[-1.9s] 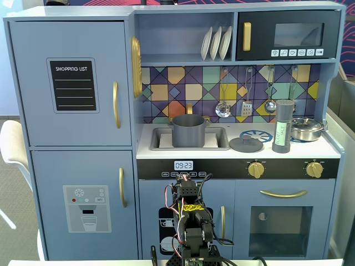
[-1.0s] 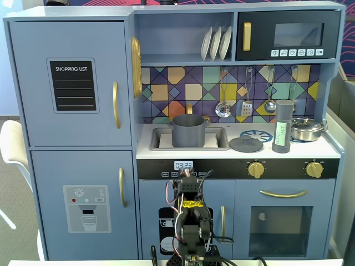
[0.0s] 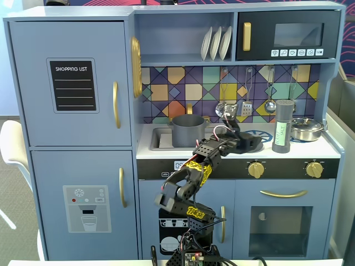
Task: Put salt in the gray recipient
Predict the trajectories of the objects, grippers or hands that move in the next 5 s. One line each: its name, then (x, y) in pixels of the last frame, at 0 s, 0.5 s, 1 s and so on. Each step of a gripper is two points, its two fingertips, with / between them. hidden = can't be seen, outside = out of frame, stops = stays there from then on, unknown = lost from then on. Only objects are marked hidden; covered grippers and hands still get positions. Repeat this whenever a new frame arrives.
gray salt shaker: (283, 126) (283, 126) (283, 126) (283, 126) (283, 126) (273, 112) (251, 93) (185, 92) (170, 95) (178, 93) (170, 82)
black robot gripper: (256, 139)/(262, 139) (260, 126)/(274, 129) (267, 126)/(286, 129) (276, 123)/(295, 125) (278, 122)/(299, 124) (269, 109)/(286, 112) (248, 90)/(258, 97) (185, 98)/(186, 80) (167, 100)/(176, 86) (173, 98)/(186, 85) (165, 86)/(179, 74)

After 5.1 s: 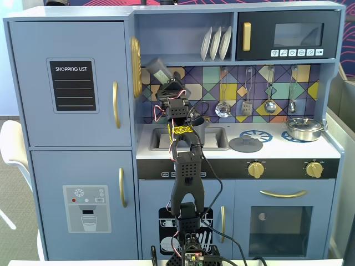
gray salt shaker: (169, 80) (177, 98) (175, 98) (178, 98) (205, 91) (257, 83) (271, 101) (279, 119) (281, 125) stops
black robot gripper: (164, 83)/(177, 72) (173, 103)/(185, 91) (170, 103)/(183, 91) (173, 102)/(184, 90) (204, 95)/(212, 83) (252, 80)/(269, 83) (266, 99)/(284, 99) (273, 117)/(292, 118) (275, 122)/(293, 123) stops

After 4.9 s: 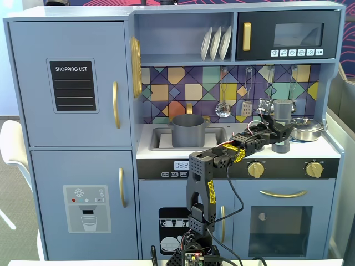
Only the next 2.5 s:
black robot gripper: (276, 122)/(296, 124) (267, 124)/(282, 125) (240, 139)/(251, 141) (186, 176)/(192, 176) (187, 190)/(190, 190) (187, 191)/(190, 191)

